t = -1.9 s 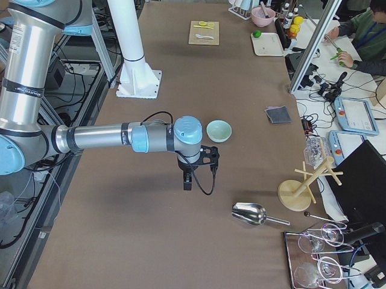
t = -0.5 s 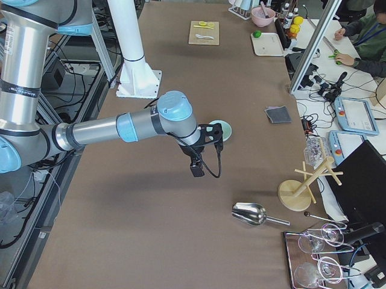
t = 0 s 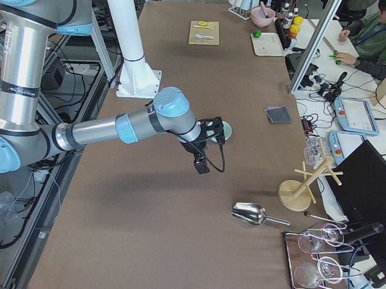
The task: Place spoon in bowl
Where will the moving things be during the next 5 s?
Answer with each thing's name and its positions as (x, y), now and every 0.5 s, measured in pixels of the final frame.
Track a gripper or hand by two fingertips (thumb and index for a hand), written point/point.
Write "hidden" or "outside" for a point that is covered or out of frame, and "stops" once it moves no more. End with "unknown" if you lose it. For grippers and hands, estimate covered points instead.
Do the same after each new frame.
white spoon: (204, 37) (204, 37) (204, 37) (204, 37) (204, 37) (204, 37) (204, 37) (206, 39) (209, 43) (211, 47) (212, 50)
left gripper: (204, 173)/(202, 167) (208, 187)/(205, 180) (207, 177)/(205, 171) (206, 168)/(205, 162) (205, 166)/(203, 160) (205, 166)/(204, 160) (205, 166)/(204, 160) (205, 166)/(204, 160) (205, 167)/(204, 160) (205, 167)/(203, 161) (206, 161)/(206, 154)
right gripper: outside outside outside (210, 28)/(210, 26) (206, 36)/(206, 33) (207, 38)/(207, 35) (207, 39)/(207, 36) (209, 40)/(209, 39) (212, 45)/(212, 43) (215, 49)/(215, 47) (216, 51)/(216, 49)
hand on the left: (342, 36)/(340, 40) (347, 26)/(344, 29) outside outside outside outside outside outside outside outside outside
hand on the right: (337, 54)/(334, 57) (338, 51)/(334, 54) (339, 48)/(335, 48) (340, 46)/(336, 43) (339, 46)/(334, 44) (338, 47)/(333, 45) (336, 49)/(332, 47) (335, 50)/(331, 50) (334, 51)/(330, 53) (333, 52)/(329, 55) (333, 53)/(329, 56)

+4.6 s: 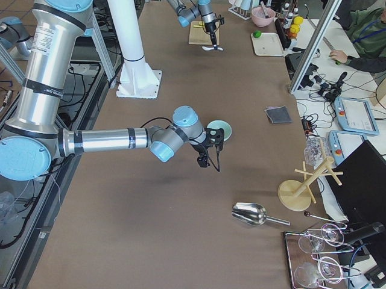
light green bowl: (219, 131) (219, 131) (219, 131) (219, 130) (220, 130) (218, 120) (212, 92) (209, 82) (206, 80) stops
white spoon: (212, 49) (212, 50) (212, 51) (212, 52) (212, 51) (212, 51) (212, 52) (211, 55) (209, 60) hidden hidden
left gripper: (204, 167)/(203, 161) (207, 158)/(207, 152) (210, 149)/(210, 143) (212, 142)/(212, 136) (211, 139)/(212, 135) (209, 127)/(210, 125) (203, 98)/(205, 96) (202, 87)/(204, 85) (203, 83)/(205, 80) (206, 85)/(206, 82) (209, 89)/(208, 85)
right gripper: (216, 50)/(216, 48) (216, 51)/(216, 49) (215, 52)/(215, 50) (215, 53)/(215, 51) (216, 53)/(216, 51) (216, 52)/(216, 51) (216, 53)/(216, 51) (214, 56)/(214, 55) (212, 61)/(212, 59) (210, 64)/(210, 62) (210, 67)/(210, 65)
hand on the left: outside outside outside (358, 29)/(356, 36) (359, 25)/(357, 32) (357, 23)/(355, 31) (351, 29)/(347, 35) (348, 31)/(345, 38) (348, 32)/(345, 39) (347, 34)/(344, 41) (346, 35)/(343, 42)
hand on the right: (333, 52)/(329, 56) (333, 53)/(329, 57) (333, 55)/(329, 57) (334, 55)/(330, 57) (335, 53)/(331, 56) (336, 47)/(332, 50) (338, 33)/(334, 36) (339, 33)/(335, 35) (340, 38)/(336, 39) outside outside

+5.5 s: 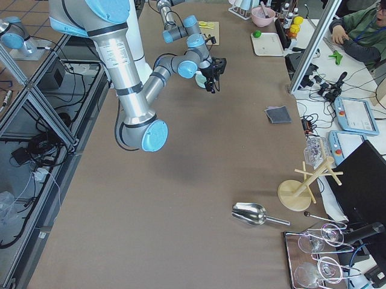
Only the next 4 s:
left gripper: (212, 93)/(210, 89) (218, 106)/(216, 102) (224, 120)/(222, 115) (220, 145)/(219, 140) (210, 180)/(209, 174) (199, 215)/(199, 209) (195, 220)/(195, 213) (193, 217)/(193, 211) (191, 215)/(191, 208)
right gripper: (209, 70)/(209, 67) (213, 61)/(213, 58) (217, 52)/(217, 48) outside outside outside outside outside outside
hand on the left: (346, 37)/(342, 43) (346, 37)/(342, 44) (347, 37)/(342, 44) (347, 37)/(342, 44) (347, 37)/(342, 44) (346, 37)/(342, 44) (351, 27)/(347, 31) (358, 13)/(353, 16) (364, 1)/(359, 1)

